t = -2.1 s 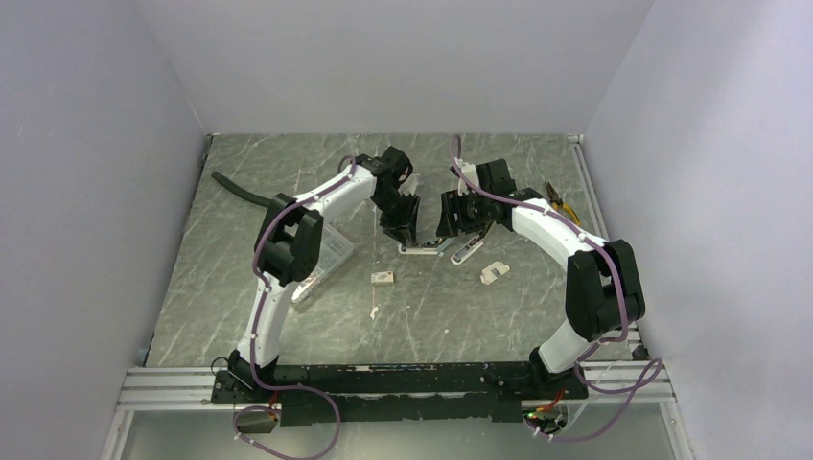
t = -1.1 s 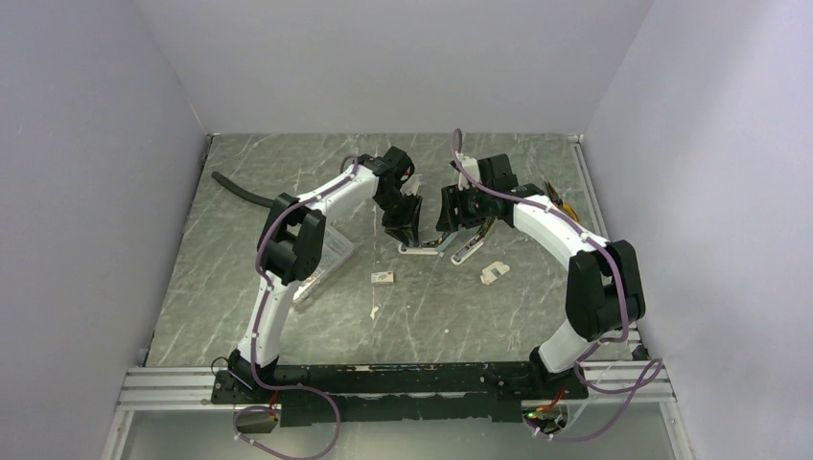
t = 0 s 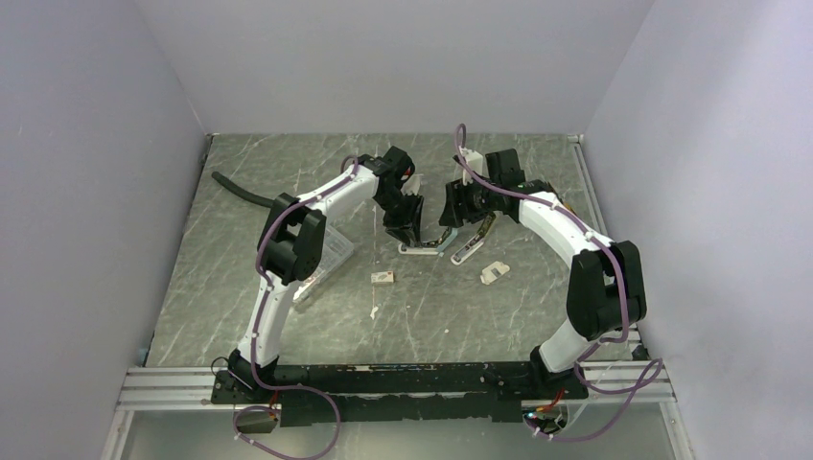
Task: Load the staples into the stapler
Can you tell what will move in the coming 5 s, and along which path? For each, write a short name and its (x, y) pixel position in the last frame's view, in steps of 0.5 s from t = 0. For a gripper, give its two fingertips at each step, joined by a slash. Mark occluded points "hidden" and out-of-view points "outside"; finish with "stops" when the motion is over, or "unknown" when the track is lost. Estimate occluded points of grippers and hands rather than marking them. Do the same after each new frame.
robot's left gripper: (411, 244)/(420, 244) (410, 245)/(421, 245) (409, 246)/(421, 247) (409, 246)/(422, 248) (409, 245)/(421, 246) (408, 244)/(420, 245) (409, 242)/(420, 243) (416, 214)/(422, 214) (421, 201)/(428, 200) (423, 193)/(426, 192) (423, 192)/(427, 191)
robot's right gripper: (440, 222)/(455, 216) (440, 222)/(454, 216) (440, 222)/(454, 216) (439, 224)/(453, 218) (440, 223)/(453, 218) (440, 225)/(453, 219) (440, 225)/(453, 219) (454, 207)/(466, 204) (444, 198)/(454, 191) (426, 191)/(434, 185) (423, 190)/(429, 186)

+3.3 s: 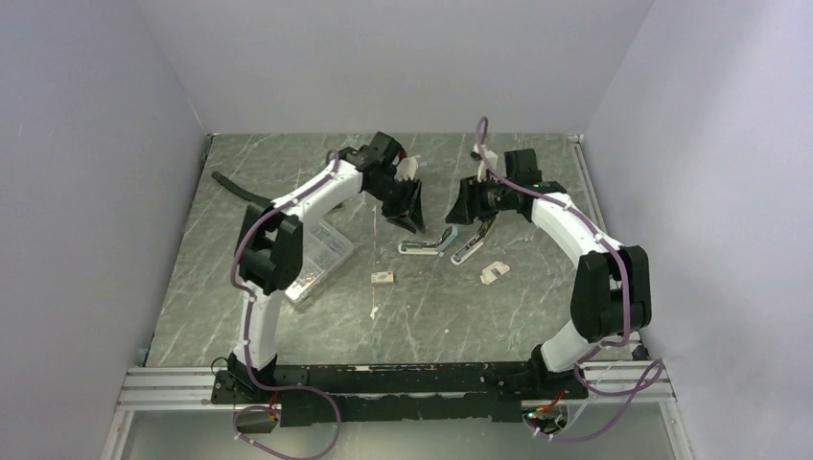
robot's left gripper: (416, 231)/(424, 230) (421, 200)/(429, 202) (422, 192)/(426, 192) (423, 192)/(426, 191) (423, 193)/(427, 192) (423, 194)/(427, 193) (423, 196)/(426, 194) (423, 197)/(427, 195) (423, 198)/(427, 196) (422, 200)/(426, 198) (413, 204)/(422, 205)
robot's right gripper: (447, 219)/(460, 215) (448, 201)/(458, 195) (437, 197)/(446, 190) (424, 190)/(432, 186) (422, 190)/(427, 187) (423, 190)/(426, 188) (422, 191)/(425, 190) (422, 193)/(424, 192) (422, 193)/(423, 192) (421, 196)/(422, 195) (421, 204)/(421, 204)

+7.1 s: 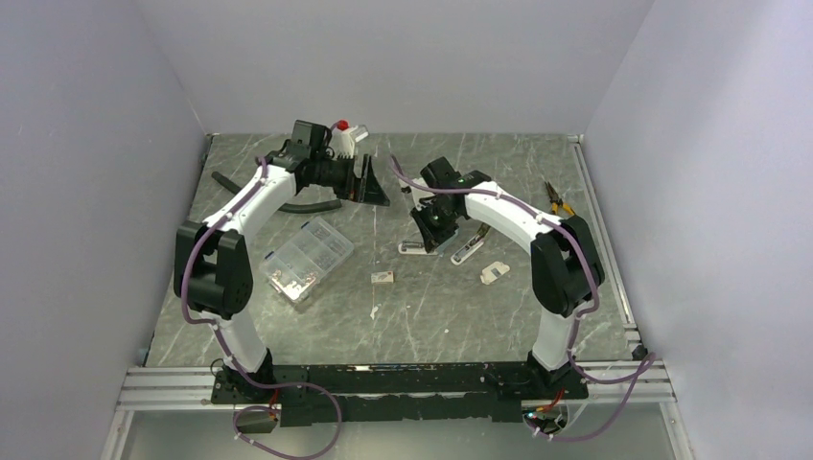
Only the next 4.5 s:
small staple strip: (413, 244) (413, 244) hidden hidden hidden hidden hidden (403, 200) stops
robot's left gripper: (371, 198)/(389, 202) (365, 194)/(382, 197) (364, 194)/(381, 197) (357, 195)/(375, 196) (349, 192)/(367, 191) (349, 192)/(367, 191) (367, 203)/(375, 206) (396, 204)/(396, 207) (401, 205)/(401, 207) (402, 204)/(402, 207)
robot's right gripper: (427, 251)/(428, 250) (437, 248)/(438, 247) (445, 243)/(445, 243) (436, 241)/(437, 240) (411, 245)/(412, 245) (410, 248)/(411, 248) (408, 229)/(408, 230) (405, 197)/(405, 198) stops

